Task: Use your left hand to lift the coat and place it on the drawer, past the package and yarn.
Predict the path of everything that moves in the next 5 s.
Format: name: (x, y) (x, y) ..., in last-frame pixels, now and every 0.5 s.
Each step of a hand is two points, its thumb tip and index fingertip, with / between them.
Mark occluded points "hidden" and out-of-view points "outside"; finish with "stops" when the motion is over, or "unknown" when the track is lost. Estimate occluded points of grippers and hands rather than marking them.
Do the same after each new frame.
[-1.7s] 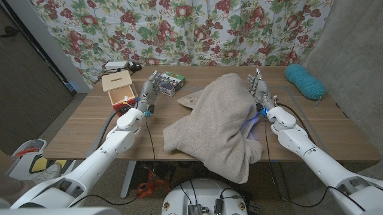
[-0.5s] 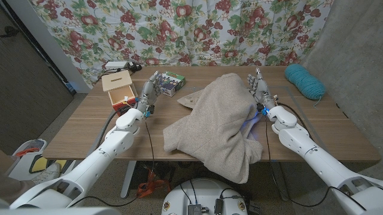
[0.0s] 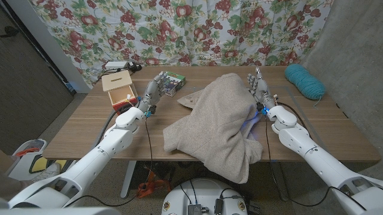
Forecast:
left robot hand: (162, 72)/(168, 74) (165, 73)/(171, 74) (168, 73)/(173, 75) (171, 74)/(175, 77) (175, 74)/(178, 78) (178, 75)/(181, 79) (180, 76)/(183, 79) (183, 77)/(187, 80) (187, 77)/(191, 80) (192, 78)/(197, 81) (196, 78)/(202, 82)

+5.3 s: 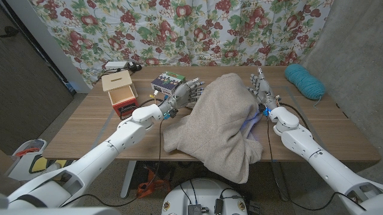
left robot hand: (198, 79)/(205, 82) (203, 79)/(209, 84) (207, 82)/(210, 86) (210, 84)/(211, 89) (212, 85)/(212, 90) (214, 87)/(213, 92) (216, 90)/(213, 94) (218, 95)/(214, 96) (219, 99)/(214, 98) (219, 102)/(215, 99) (219, 105)/(215, 100)

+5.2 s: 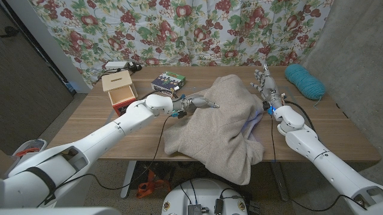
beige coat: (218, 128) (219, 128) (220, 129) (220, 130) (219, 129) (218, 128) (217, 126) (216, 125) (216, 124) (215, 122) (215, 120)
left robot hand: (219, 106)/(215, 100) (217, 109)/(216, 103) (215, 110)/(216, 104) (217, 109)/(216, 104) (217, 108)/(216, 102) (215, 106)/(214, 100) (214, 103)/(212, 97) (215, 99)/(212, 93) (217, 93)/(213, 88) (219, 89)/(213, 84) (218, 84)/(213, 79)

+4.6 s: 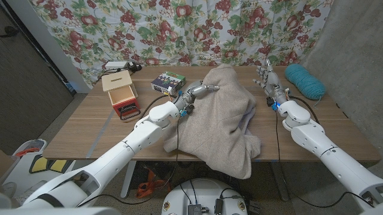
beige coat: (215, 122) (215, 120) (214, 117) (212, 115) (211, 112) (210, 110) (207, 108) (204, 106) (200, 105) (196, 103) (190, 102)
left robot hand: (219, 88)/(214, 83) (218, 84)/(212, 78) (217, 79)/(211, 73) (215, 74)/(209, 69) (213, 70)/(206, 65) (211, 66)/(203, 61) (204, 64)/(197, 59) (198, 62)/(191, 56) (190, 59)/(183, 53) (180, 56)/(173, 50) (168, 53)/(160, 47)
right robot hand: (267, 59)/(258, 67) (267, 60)/(257, 67) (266, 61)/(257, 68) (266, 62)/(257, 69) (266, 63)/(256, 70) (266, 63)/(256, 70) (264, 64)/(254, 71) (261, 64)/(252, 72) (259, 65)/(250, 73) (257, 65)/(248, 73) (256, 65)/(247, 73)

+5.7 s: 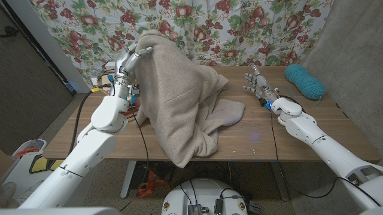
beige coat: (181, 100) (179, 100) (176, 99) (171, 100) (167, 100) (164, 101) (161, 101) (159, 101) (156, 100) (154, 100) (152, 101)
left robot hand: (152, 49)/(143, 42) (147, 46)/(138, 39) (141, 44)/(133, 36) (132, 45)/(123, 37) (126, 45)/(118, 37) (121, 44)/(113, 36) (116, 43)/(109, 34) (112, 41)/(105, 31) (107, 39)/(101, 29) (103, 39)/(97, 29) (99, 40)/(92, 31)
right robot hand: (254, 66)/(245, 74) (254, 66)/(245, 75) (253, 66)/(244, 75) (250, 66)/(242, 74) (248, 66)/(241, 74) (247, 66)/(239, 75) (246, 66)/(239, 74) (247, 64)/(240, 73) stops

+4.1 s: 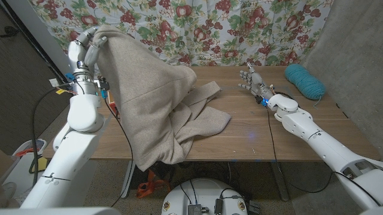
beige coat: (156, 100) (154, 101) (152, 101) (150, 102) (149, 103) (149, 104) (148, 105) (147, 106) (148, 108) (151, 110) (153, 113)
left robot hand: (106, 39)/(100, 28) (102, 39)/(96, 30) (98, 40)/(92, 31) (95, 41)/(87, 33) (91, 43)/(84, 36) (87, 46)/(81, 39) (83, 50)/(78, 42) (78, 55)/(72, 48) (86, 62)/(81, 56) (94, 70)/(90, 65) (103, 78)/(98, 74)
right robot hand: (248, 63)/(241, 72) (249, 64)/(241, 72) (250, 64)/(242, 73) (250, 65)/(242, 73) (250, 66)/(242, 74) (249, 67)/(241, 75) (249, 67)/(241, 76) (248, 68)/(241, 77) stops

